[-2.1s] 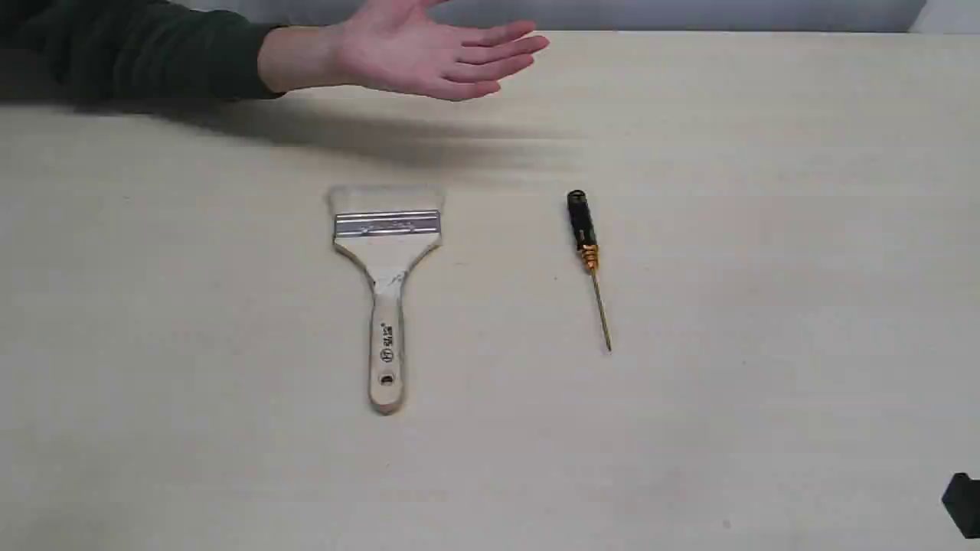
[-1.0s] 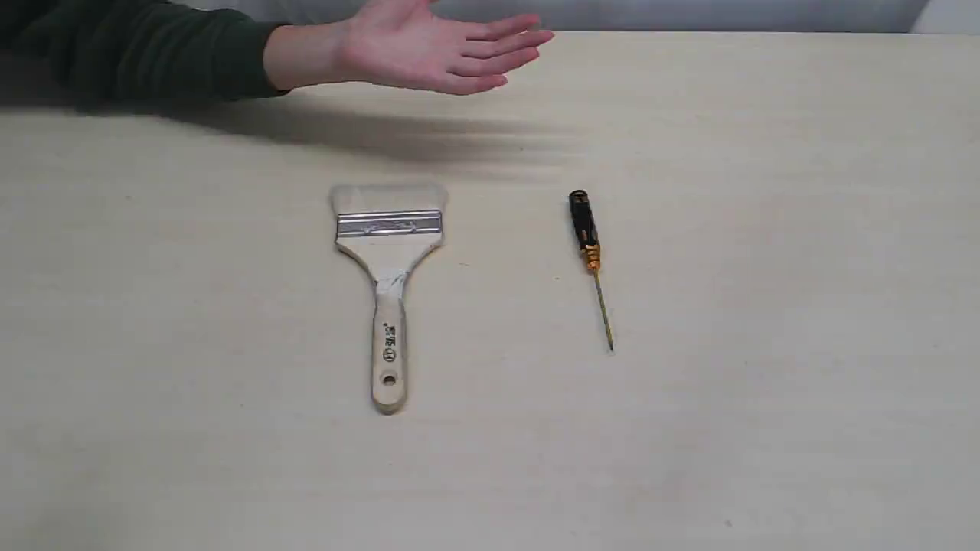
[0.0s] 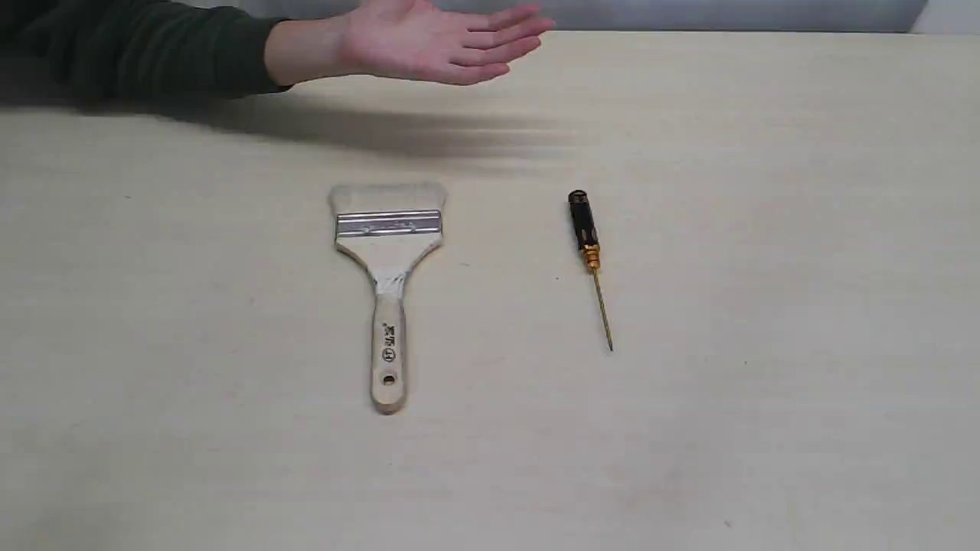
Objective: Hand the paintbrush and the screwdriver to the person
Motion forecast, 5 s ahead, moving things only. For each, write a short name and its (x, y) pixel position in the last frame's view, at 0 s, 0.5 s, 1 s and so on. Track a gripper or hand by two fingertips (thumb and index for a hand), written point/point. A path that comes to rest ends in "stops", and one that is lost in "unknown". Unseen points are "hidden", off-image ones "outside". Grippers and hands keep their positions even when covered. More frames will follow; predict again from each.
black and gold screwdriver: (591, 263) (591, 263) (591, 263) (591, 263) (591, 263) (591, 263) (591, 263) (597, 261) (603, 227) (604, 174) (591, 107)
robot's right gripper: outside outside outside (625, 71)/(630, 72) (613, 134)/(623, 134) (576, 182)/(619, 182) (566, 219)/(612, 211) (567, 244)/(612, 236) (586, 243)/(607, 238) (600, 201)/(622, 196) (553, 68)/(578, 61)

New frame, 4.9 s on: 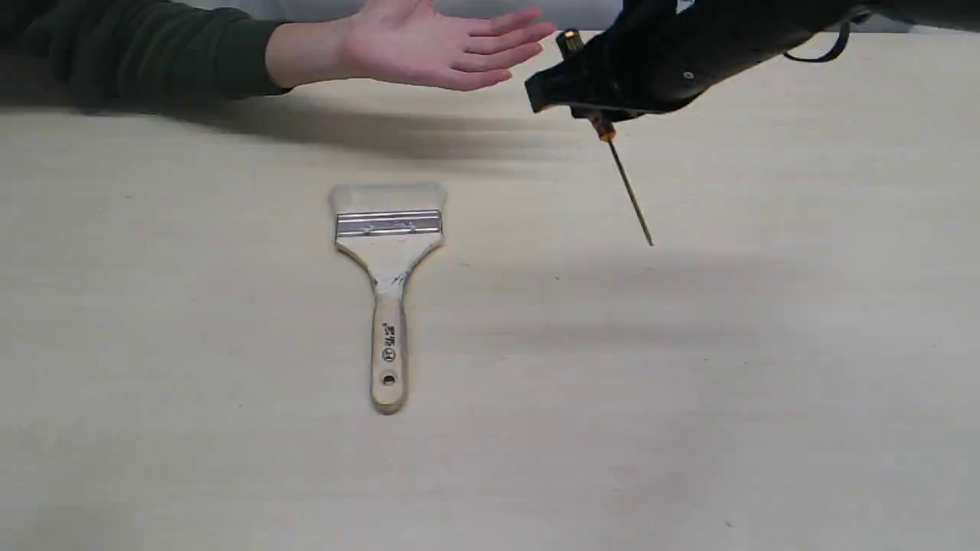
black and gold screwdriver: (605, 132) (536, 6) (485, 0) (483, 7) hidden hidden hidden hidden hidden hidden hidden
person's hand: (432, 0)/(541, 12) (432, 0)/(541, 11) (429, 0)/(539, 6) (431, 0)/(540, 6) (435, 0)/(517, 6) (441, 0)/(478, 5) outside outside outside outside outside
robot's right gripper: (569, 101)/(594, 95) outside outside outside (452, 0)/outside outside (503, 65)/(548, 52) (481, 215)/(525, 199) (412, 269)/(479, 245) (370, 265)/(434, 253) (363, 286)/(425, 279)

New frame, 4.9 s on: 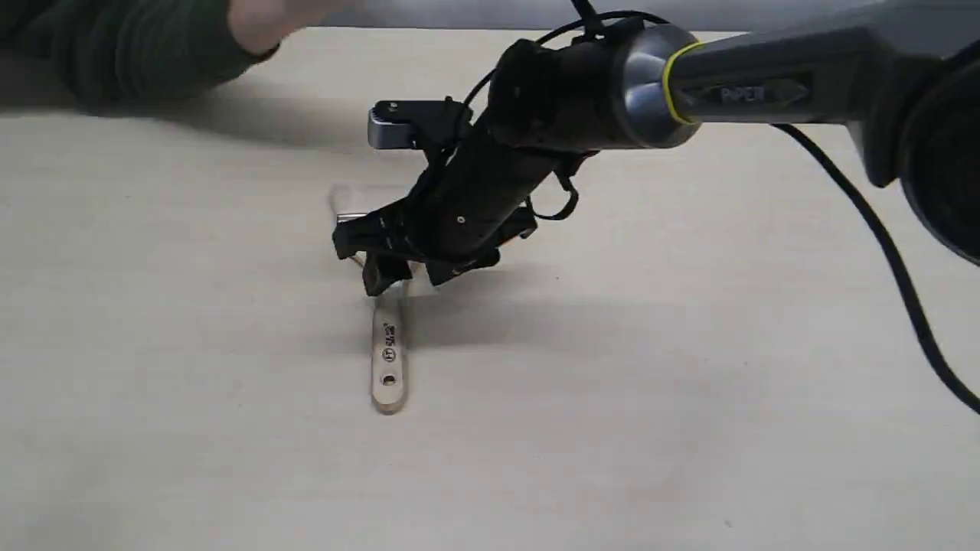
wide wooden paintbrush: (389, 285) (389, 285) (386, 285) (390, 277) (410, 269) (416, 268) (461, 289) (462, 196) (462, 106) (458, 33) (457, 12)
person's hand: outside (462, 0)/(557, 20) (459, 0)/(552, 22) (458, 0)/(549, 23) (459, 0)/(548, 22) (459, 0)/(548, 21) (464, 0)/(550, 20) (468, 0)/(549, 25) (469, 1)/(547, 29) (456, 3)/(544, 30) (439, 3)/(543, 26)
robot's right gripper: (365, 287)/(428, 279) (368, 284)/(428, 278) (357, 295)/(418, 284) (380, 301)/(431, 286) (415, 309)/(451, 292) (420, 308)/(451, 291) (455, 314)/(487, 296) (458, 223)/(495, 205) (439, 123)/(479, 105) (463, 12)/outside (446, 39)/(481, 23)

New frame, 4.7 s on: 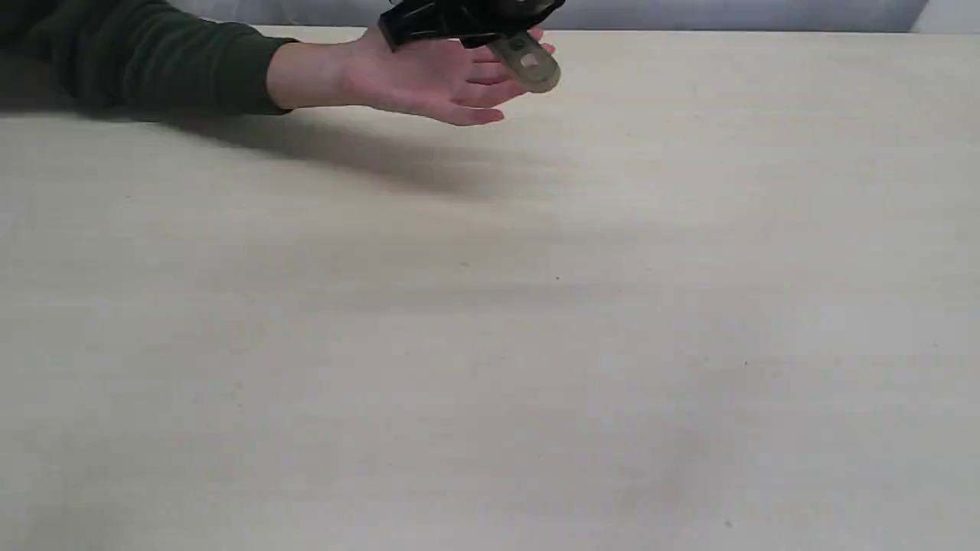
wide wooden paintbrush: (456, 3) (458, 17) (451, 22) (429, 13) (407, 4) hidden hidden hidden hidden hidden hidden
person's hand: (450, 5)/(542, 31) (432, 2)/(543, 23) (421, 0)/(544, 18) outside outside outside outside outside outside outside outside
robot's right gripper: (450, 22)/(487, 5) (466, 48)/(501, 35) (437, 59)/(497, 37) (441, 33)/(510, 10) (492, 41)/(561, 19) (622, 67)/(633, 64) (745, 201)/(752, 199) (787, 311)/(793, 309) (810, 350)/(815, 347) (845, 354)/(850, 351) (852, 352)/(858, 348)

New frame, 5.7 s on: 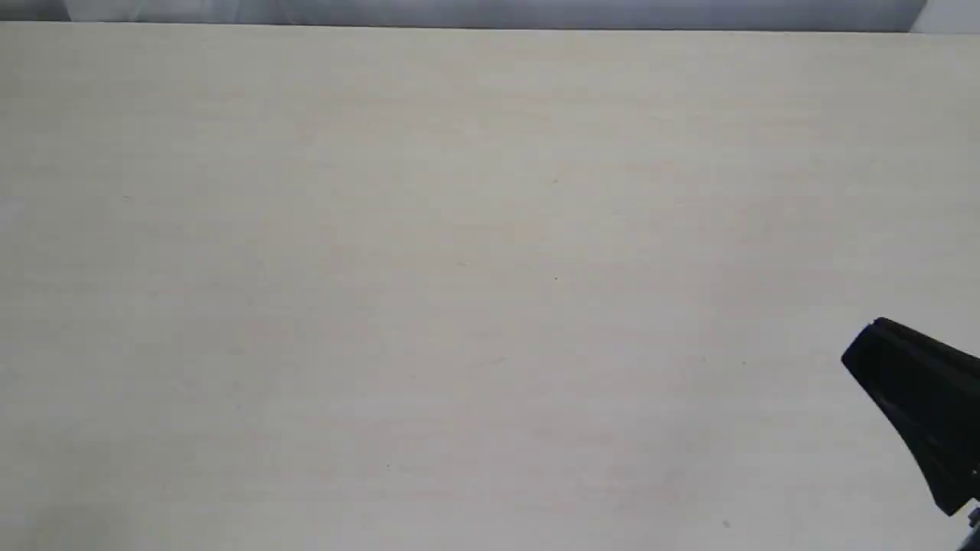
robot's right gripper: (854, 349)/(858, 346) (863, 346)/(867, 342) (946, 314)/(953, 312) outside outside outside outside outside stops

